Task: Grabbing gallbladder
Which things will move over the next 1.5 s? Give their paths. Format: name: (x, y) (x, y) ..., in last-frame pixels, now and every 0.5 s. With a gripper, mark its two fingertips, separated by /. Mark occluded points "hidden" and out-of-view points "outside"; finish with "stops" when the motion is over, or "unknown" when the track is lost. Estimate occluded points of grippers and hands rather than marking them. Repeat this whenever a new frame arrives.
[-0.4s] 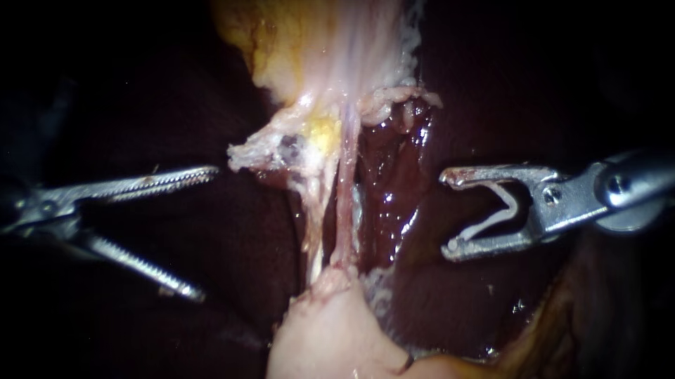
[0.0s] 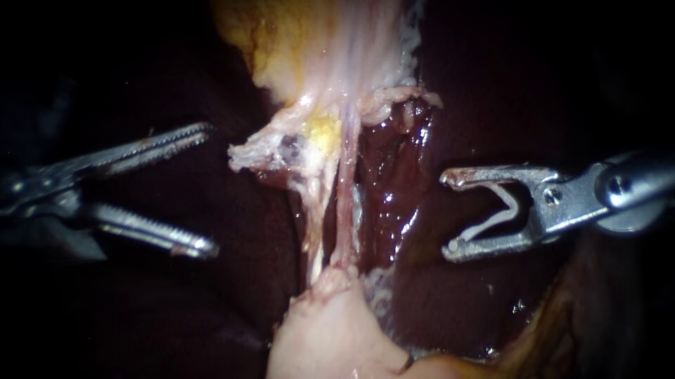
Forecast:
left gripper: (211, 127)/(216, 252) (280, 113)/(296, 186) (298, 140)/(296, 151) (262, 120)/(262, 131)

